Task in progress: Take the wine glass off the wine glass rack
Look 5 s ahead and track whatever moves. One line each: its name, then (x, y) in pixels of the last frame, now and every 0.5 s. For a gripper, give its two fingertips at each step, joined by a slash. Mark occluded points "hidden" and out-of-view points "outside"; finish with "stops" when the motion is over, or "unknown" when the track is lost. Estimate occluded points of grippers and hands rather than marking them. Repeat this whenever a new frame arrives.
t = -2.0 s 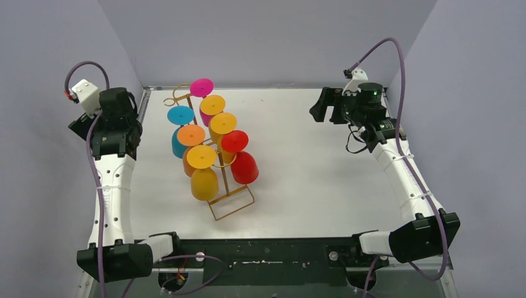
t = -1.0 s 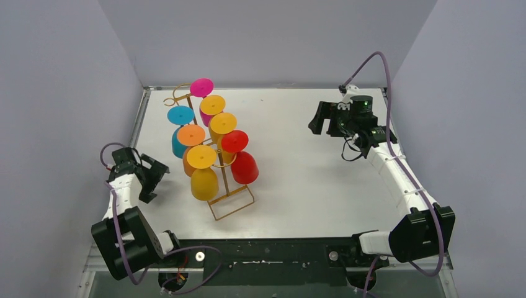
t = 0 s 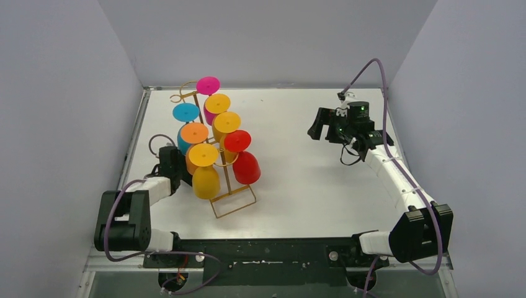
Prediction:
red wine glass: (243, 159) (249, 154) (249, 150) (249, 149) (249, 149) (249, 148) (251, 146) (251, 143) (250, 140) stops
gold wire glass rack: (216, 155) (230, 143) (232, 138) stops
yellow wine glass: (205, 173) (210, 157) (210, 149) stops
orange wine glass: (197, 150) (210, 133) (213, 126) stops
blue wine glass: (188, 130) (209, 114) (214, 107) stops
yellow wine glass: (228, 139) (246, 132) (248, 127) (249, 126) (249, 126) (249, 126) (248, 125) (247, 124) (244, 120) stops
yellow wine glass: (222, 120) (245, 113) (249, 108) (251, 107) (251, 107) (251, 107) (250, 106) stops
magenta wine glass: (213, 103) (242, 94) (249, 90) stops
robot's left gripper: (204, 174)/(211, 159) (218, 157)/(225, 144) (221, 150)/(228, 136) (200, 157)/(208, 142) (171, 168)/(186, 151) (163, 167)/(182, 153) (163, 169)/(183, 155) (165, 170)/(184, 157) (165, 173)/(184, 159) stops
robot's right gripper: (309, 132)/(332, 135) (307, 143)/(328, 148) (300, 134)/(317, 140) (292, 128)/(306, 132) (262, 126)/(272, 128) (251, 128)/(257, 131) (253, 126)/(256, 128) (254, 124)/(255, 125) (254, 123)/(255, 124) (256, 119)/(257, 120) (260, 117)/(260, 118)

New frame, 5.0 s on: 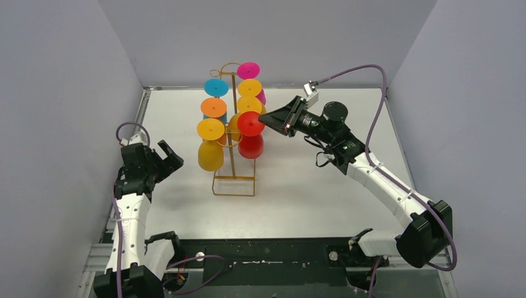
red wine glass: (251, 137) (252, 137) (254, 137) (255, 135) (256, 132) (256, 127) (256, 122) (256, 119) (259, 121) (263, 123) (277, 134)
gold wire glass rack: (233, 137) (233, 137) (235, 136) (237, 134) (238, 131) (237, 129) (236, 126) stops
yellow wine glass: (210, 147) (211, 147) (213, 146) (218, 144) (219, 141) (218, 139) (217, 136) stops
orange wine glass: (214, 124) (214, 124) (216, 124) (219, 121) (219, 119) (219, 117) stops
blue wine glass: (215, 105) (216, 105) (217, 105) (218, 102) (218, 100) (217, 98) stops
yellow wine glass: (244, 119) (245, 119) (246, 119) (249, 117) (249, 114) (248, 111) (247, 108) (247, 106) (249, 107) (250, 109) (251, 111)
yellow wine glass: (252, 103) (252, 103) (254, 102) (255, 99) (255, 96) (255, 94) stops
magenta wine glass: (251, 86) (251, 86) (252, 86) (252, 84) (251, 81) (250, 79) stops
robot's left gripper: (161, 174)/(181, 160) (146, 173)/(167, 156) (146, 162)/(169, 147) (157, 167)/(179, 154) (165, 170)/(185, 156) (166, 169)/(185, 155) (166, 169)/(185, 155) (166, 169)/(186, 155) (165, 166)/(184, 153) (164, 166)/(184, 153) (170, 164)/(192, 157)
robot's right gripper: (260, 117)/(260, 118) (262, 118)/(262, 119) (264, 118)/(265, 119) (265, 115)/(266, 116) (266, 111)/(266, 112) (262, 105)/(262, 106) (262, 103)/(263, 104) (269, 99)/(269, 100) (270, 102)/(270, 103) (274, 104)/(274, 105) (287, 112)/(288, 113)

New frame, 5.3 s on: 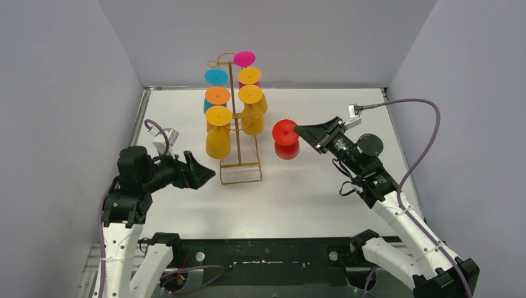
red wine glass: (286, 141) (289, 162) (284, 178) (279, 185) (273, 189) (270, 185) stops
robot's left gripper: (196, 168)/(214, 171) (225, 186)/(233, 191) (266, 195)/(274, 202) (264, 185)/(270, 190) (271, 195)/(273, 197) (271, 198)/(271, 198) (269, 199)/(269, 199) (269, 200)/(269, 201) stops
robot's right gripper: (296, 127)/(296, 128) (295, 155)/(296, 155) (289, 171)/(290, 170) (283, 179)/(284, 179) (280, 182)/(280, 181) (278, 184)/(279, 182) (274, 189)/(275, 187) stops

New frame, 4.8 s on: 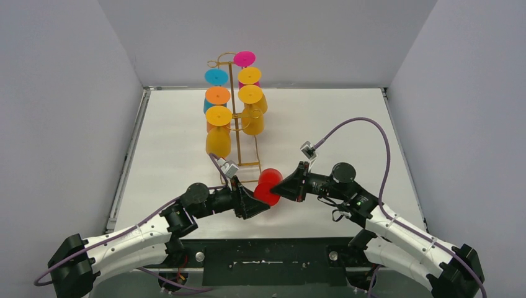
red wine glass: (269, 187) (268, 187) (267, 186) (265, 186) (263, 190) (266, 197) (273, 200) (274, 202) (274, 203) (276, 205) (279, 194)
robot's left gripper: (266, 199)/(270, 205) (269, 198)/(272, 203) (266, 197)/(268, 199) (266, 199)/(267, 200) (261, 209)/(261, 210) (259, 223)/(259, 224) (260, 228)/(260, 230) (258, 233)/(257, 235) (256, 235)/(256, 237) (257, 236)/(257, 237) (261, 225)/(257, 239)
robot's right gripper: (270, 189)/(271, 188) (272, 187)/(272, 186) (272, 187)/(272, 186) (270, 192)/(273, 185) (275, 165)/(290, 157) (282, 162)/(297, 160) (282, 167)/(289, 166) (282, 172)/(283, 169) (275, 184)/(274, 181) (278, 186)/(277, 185) (279, 188)/(278, 187)

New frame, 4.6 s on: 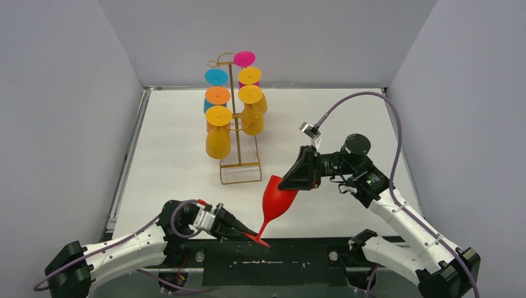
red wine glass: (276, 205) (279, 192) (283, 177) (290, 161) (297, 144) (302, 133) stops
robot's left gripper: (258, 236)/(257, 237) (262, 217)/(255, 244) (253, 192)/(259, 219) (218, 183)/(236, 189) (191, 184)/(212, 180) (197, 185)/(221, 183) (198, 184)/(222, 184) (198, 183)/(223, 182) (192, 168)/(219, 169) (179, 157)/(209, 157) (137, 139)/(165, 127)
robot's right gripper: (278, 186)/(278, 185) (279, 186)/(279, 185) (289, 169)/(291, 167) (307, 146)/(309, 145) (305, 132)/(307, 132) (295, 125)/(297, 125) (291, 122)/(296, 121) (289, 112)/(301, 111) (295, 134)/(313, 135) (299, 134)/(319, 136) (303, 137)/(323, 140)

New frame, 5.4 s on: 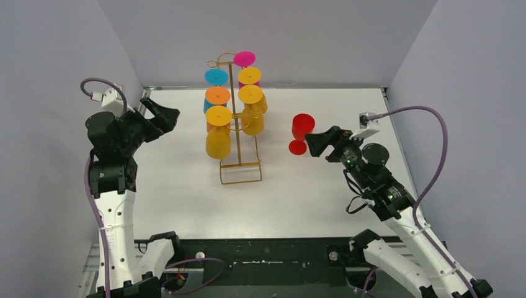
yellow wine glass: (219, 134) (219, 134) (220, 133) (220, 133) (219, 133) (220, 130) (215, 126) (217, 128) (216, 128) (216, 126) (213, 124)
robot's left gripper: (155, 120)/(177, 110) (183, 116)/(194, 111) (204, 119)/(214, 116) (204, 117)/(212, 113) (206, 116)/(212, 114) (208, 114)/(210, 113) (208, 111)/(209, 111) (209, 111)/(209, 110) (208, 110)/(208, 110) (205, 107)/(206, 106) (201, 107)/(201, 106)
robot's right gripper: (306, 135)/(328, 137) (299, 139)/(319, 140) (297, 141)/(317, 142) (302, 139)/(322, 142) (302, 138)/(321, 141) (302, 137)/(321, 140) (303, 137)/(322, 141) (304, 137)/(324, 141) stops

